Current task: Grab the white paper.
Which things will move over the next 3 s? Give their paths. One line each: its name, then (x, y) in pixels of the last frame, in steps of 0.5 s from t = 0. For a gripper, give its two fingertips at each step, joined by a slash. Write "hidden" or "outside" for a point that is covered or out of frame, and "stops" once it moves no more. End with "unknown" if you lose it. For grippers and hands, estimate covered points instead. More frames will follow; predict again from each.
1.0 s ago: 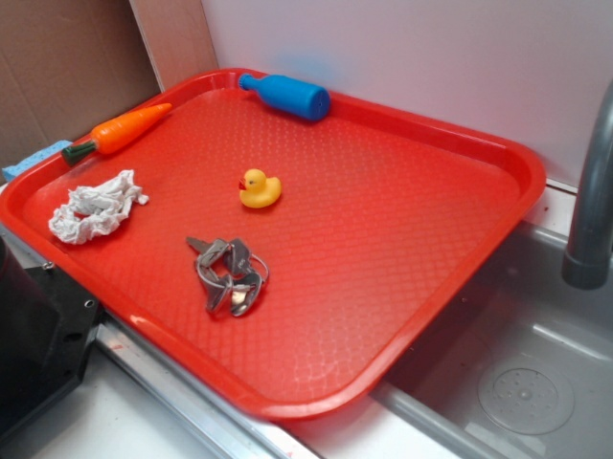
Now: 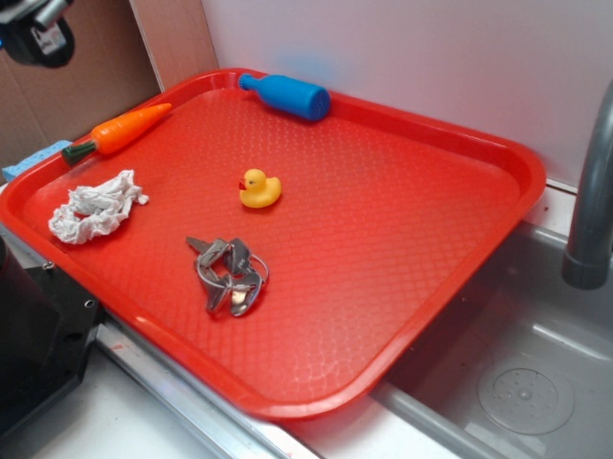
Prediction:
crumpled white paper: (96, 208) (96, 208) (96, 208) (100, 204) (107, 197) (114, 189) (119, 185)
robot's right gripper: outside/(56, 56) (1, 117)/(67, 123) (51, 171)/(115, 178) (85, 204)/(145, 214) (102, 209)/(141, 215) (125, 189)/(146, 193) (140, 145)/(159, 148)

